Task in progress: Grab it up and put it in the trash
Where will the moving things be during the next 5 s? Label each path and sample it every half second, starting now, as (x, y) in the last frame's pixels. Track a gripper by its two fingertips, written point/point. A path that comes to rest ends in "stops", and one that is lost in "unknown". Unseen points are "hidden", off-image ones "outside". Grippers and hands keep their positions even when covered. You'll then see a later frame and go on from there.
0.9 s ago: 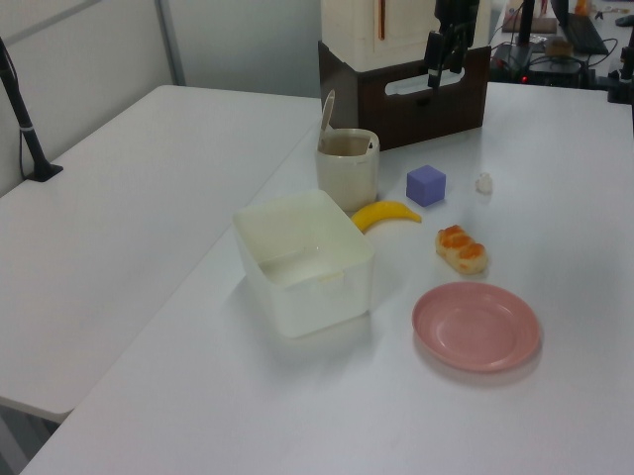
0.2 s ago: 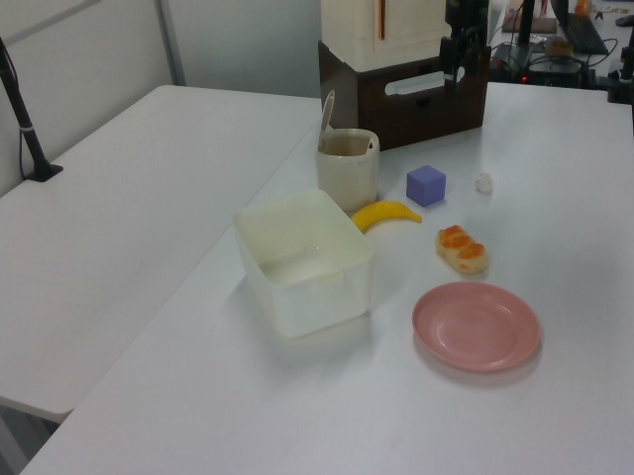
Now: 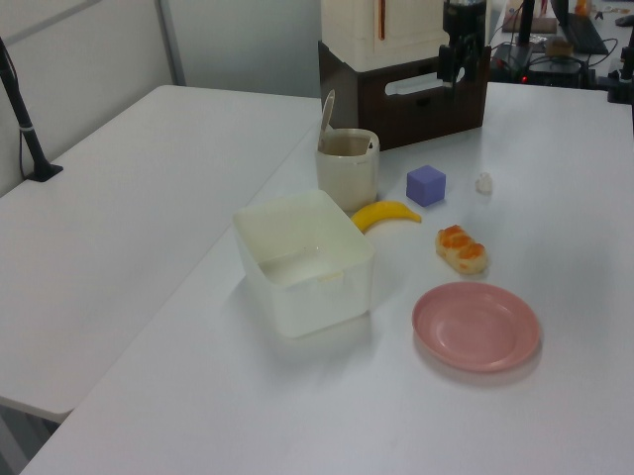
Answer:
crumpled white paper ball: (483, 183) (483, 183) (483, 183) (483, 183) (483, 183) (448, 145) (397, 99) (350, 123) hidden hidden hidden
gripper: (470, 81)/(450, 97) (469, 99)/(451, 117) (476, 126)/(460, 146) (484, 164)/(475, 187) (492, 182)/(489, 192) (471, 164)/(469, 170) (406, 105)/(402, 109) (359, 126)/(349, 132) (380, 104)/(355, 119) (467, 51)/(446, 68) (467, 77)/(448, 94)

